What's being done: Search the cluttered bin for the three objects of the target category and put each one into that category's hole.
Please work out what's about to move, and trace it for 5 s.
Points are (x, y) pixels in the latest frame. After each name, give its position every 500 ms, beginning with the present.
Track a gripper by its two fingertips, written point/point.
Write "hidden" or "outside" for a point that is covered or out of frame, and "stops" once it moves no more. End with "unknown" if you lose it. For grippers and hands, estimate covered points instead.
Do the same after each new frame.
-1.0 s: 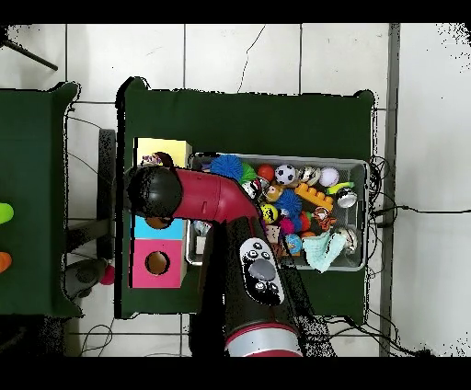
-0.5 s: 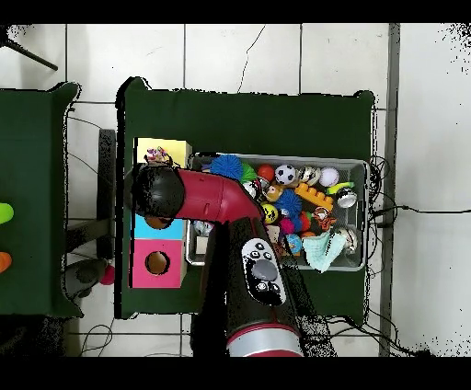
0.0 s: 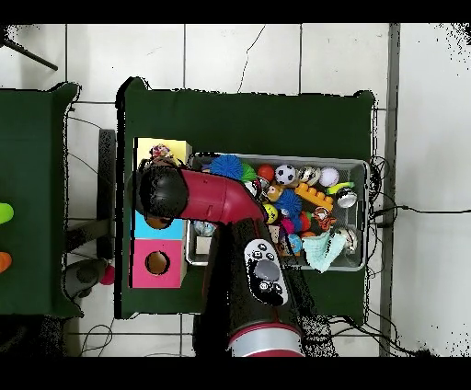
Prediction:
multicolored woven ball: (160, 155) (159, 158) (159, 158) (159, 158) (159, 158) (158, 158) (158, 158) (159, 160) (159, 162) stops
gripper: (167, 165)/(167, 165) (162, 165)/(178, 167) (166, 169)/(180, 171) (172, 173)/(172, 173) (171, 172)/(171, 172) (168, 169)/(168, 169) (167, 170)/(167, 170) (170, 167)/(170, 167) (167, 165)/(167, 165) (164, 163)/(164, 163) (164, 167)/(164, 167)

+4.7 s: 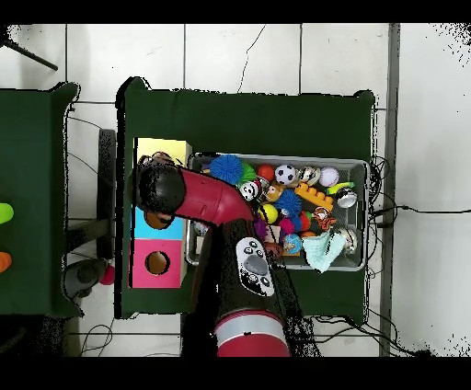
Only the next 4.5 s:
gripper: (164, 164)/(164, 164) (165, 168)/(165, 168) (168, 168)/(168, 168) (168, 167)/(168, 167) (169, 163)/(169, 163) (171, 158)/(171, 158) (171, 157)/(171, 157) (169, 164)/(169, 164) stops

